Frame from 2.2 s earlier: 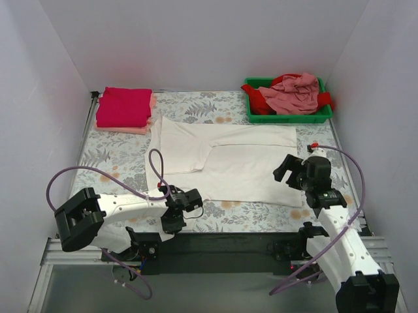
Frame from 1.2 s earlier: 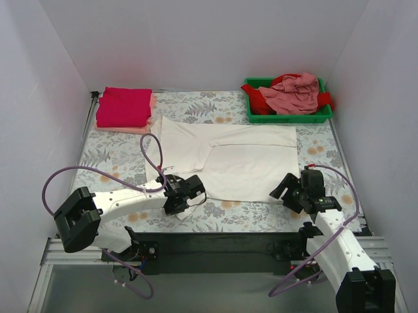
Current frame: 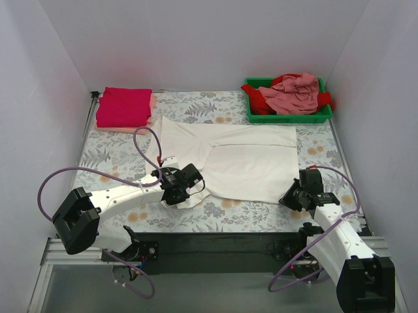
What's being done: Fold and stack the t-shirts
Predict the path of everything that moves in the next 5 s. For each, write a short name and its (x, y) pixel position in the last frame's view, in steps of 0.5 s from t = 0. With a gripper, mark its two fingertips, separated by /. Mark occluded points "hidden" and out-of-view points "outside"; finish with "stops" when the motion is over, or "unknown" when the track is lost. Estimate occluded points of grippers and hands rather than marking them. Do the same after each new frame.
white t-shirt with red Coca-Cola print: (219, 163) (220, 162) (221, 158) (222, 154) (222, 150) stops
robot's left gripper: (176, 199)/(178, 198) (177, 192)/(178, 191) (176, 176)/(178, 175) (176, 156)/(177, 156) (176, 144)/(178, 144) (175, 136)/(177, 135) (165, 134)/(183, 128) (174, 141)/(193, 133) (188, 132)/(206, 125) (197, 123)/(214, 117) (179, 140)/(198, 132)
robot's right gripper: (280, 201)/(281, 201) (282, 199)/(282, 199) (281, 181)/(281, 181) (279, 166)/(279, 166) (275, 148)/(275, 148) (275, 143)/(275, 143) (266, 132)/(284, 138) (261, 151)/(279, 156) (263, 150)/(281, 154) (266, 149)/(284, 154) (261, 143)/(279, 145)

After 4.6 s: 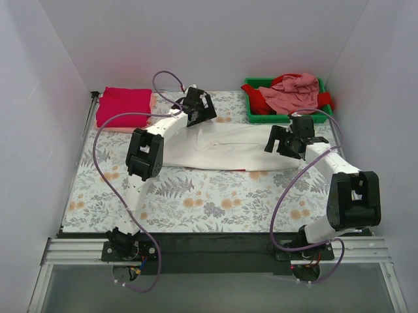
white t-shirt with red Coca-Cola print: (222, 147) (222, 147) (222, 149) (220, 163) (217, 167) (224, 163) (215, 161) (219, 158) (223, 155) stops
robot's left gripper: (197, 123)/(214, 116) (178, 142)/(197, 134) (167, 163)/(185, 153) (154, 172)/(170, 158) (170, 154)/(187, 142) (191, 131)/(209, 123) (209, 117)/(225, 109) (223, 112)/(236, 104) (236, 110)/(254, 106) (200, 150)/(222, 145) (182, 208)/(205, 203)
robot's right gripper: (266, 149)/(284, 154) (260, 142)/(278, 145) (260, 154)/(277, 158) (253, 189)/(270, 190) (259, 166)/(278, 169) (253, 171)/(271, 173) (223, 226)/(237, 218) (228, 239)/(241, 227) (231, 210)/(248, 204) (239, 203)/(258, 200) (242, 210)/(260, 207)

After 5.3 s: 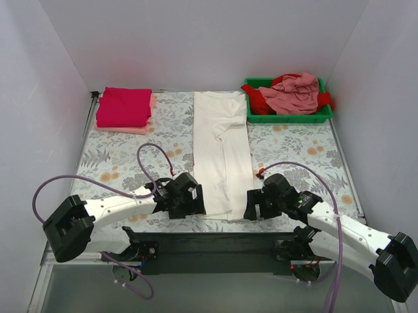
white t-shirt with red Coca-Cola print: (223, 155) (223, 155) (221, 159) (220, 157) (220, 147) (220, 140) (220, 136) stops
robot's left gripper: (185, 217)/(205, 213) (198, 218)/(201, 217) (194, 222)/(196, 222) (200, 213)/(201, 213) (198, 175)/(199, 174) (198, 146)/(199, 145) (197, 141)/(198, 140) (189, 140)/(205, 133) (183, 159)/(200, 151) (182, 182)/(197, 173) (188, 179)/(197, 173)
robot's right gripper: (244, 216)/(260, 213) (248, 218)/(256, 217) (251, 223)/(251, 223) (249, 215)/(249, 215) (241, 174)/(241, 174) (244, 147)/(244, 147) (241, 141)/(241, 141) (235, 135)/(246, 135) (239, 156)/(250, 156) (243, 172)/(253, 172) (244, 174)/(249, 174)

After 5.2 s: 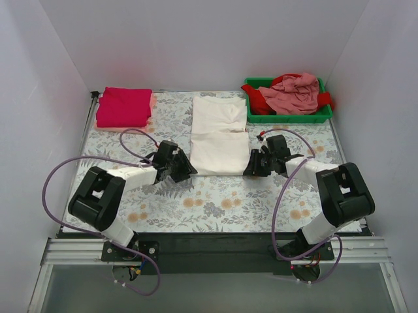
white t-shirt with red Coca-Cola print: (219, 136) (219, 139) (215, 155) (217, 170) (216, 173) (215, 173) (214, 169) (213, 165) (213, 162) stops
robot's left gripper: (190, 177)/(196, 172) (192, 175)/(194, 174) (188, 200)/(189, 200) (185, 212)/(186, 212) (185, 198)/(186, 197) (180, 186)/(181, 185) (182, 163)/(183, 162) (183, 142)/(184, 142) (183, 138)/(184, 137) (185, 138)/(189, 136) (181, 144)/(199, 135)
robot's right gripper: (244, 173)/(249, 174) (246, 174)/(246, 174) (246, 197)/(246, 197) (246, 217)/(246, 217) (244, 205)/(244, 205) (244, 190)/(244, 190) (245, 170)/(245, 170) (244, 152)/(244, 152) (241, 142)/(241, 142) (241, 139)/(245, 140) (232, 141)/(245, 143)

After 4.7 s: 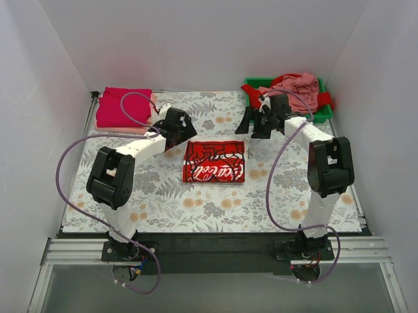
white t-shirt with red Coca-Cola print: (214, 160) (214, 160) (214, 160) (214, 160) (214, 160) (216, 161) (210, 157) (193, 142) (171, 120) (157, 110) (147, 102)
robot's left gripper: (176, 141)/(193, 133) (186, 150)/(203, 141) (185, 168)/(202, 158) (176, 156)/(195, 147) (179, 162)/(198, 155) (191, 158)/(203, 156) (195, 154)/(197, 154) (168, 130)/(171, 131) (153, 101)/(156, 102) (141, 92)/(143, 94) (136, 81)/(138, 83)
robot's right gripper: (236, 132)/(250, 136) (225, 155)/(237, 155) (227, 169)/(240, 169) (240, 154)/(257, 152) (270, 158)/(292, 161) (275, 165)/(297, 169) (277, 167)/(300, 170) (277, 169)/(299, 172) (276, 173)/(299, 175) stops

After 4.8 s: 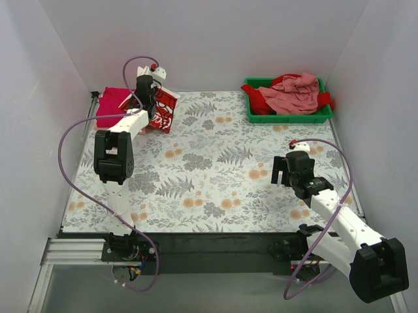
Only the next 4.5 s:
white t-shirt with red Coca-Cola print: (151, 106) (143, 97) (140, 93) (137, 93) (131, 97) (127, 102) (125, 103) stops
robot's left gripper: (138, 89)/(140, 90) (134, 76)/(136, 77) (130, 71)/(133, 72) (129, 69)/(131, 70) (120, 79)/(123, 80) (109, 90)/(112, 91) (92, 86)/(112, 90) (100, 86)/(122, 84) (147, 94)/(169, 85) (158, 170)/(178, 159)
robot's right gripper: (276, 175)/(298, 177) (276, 175)/(298, 176) (276, 176)/(298, 178) (276, 176)/(298, 178) (276, 176)/(298, 178) (278, 174)/(300, 176) (277, 176)/(300, 177) (277, 170)/(299, 172) (270, 171)/(291, 172) (268, 170)/(289, 172)

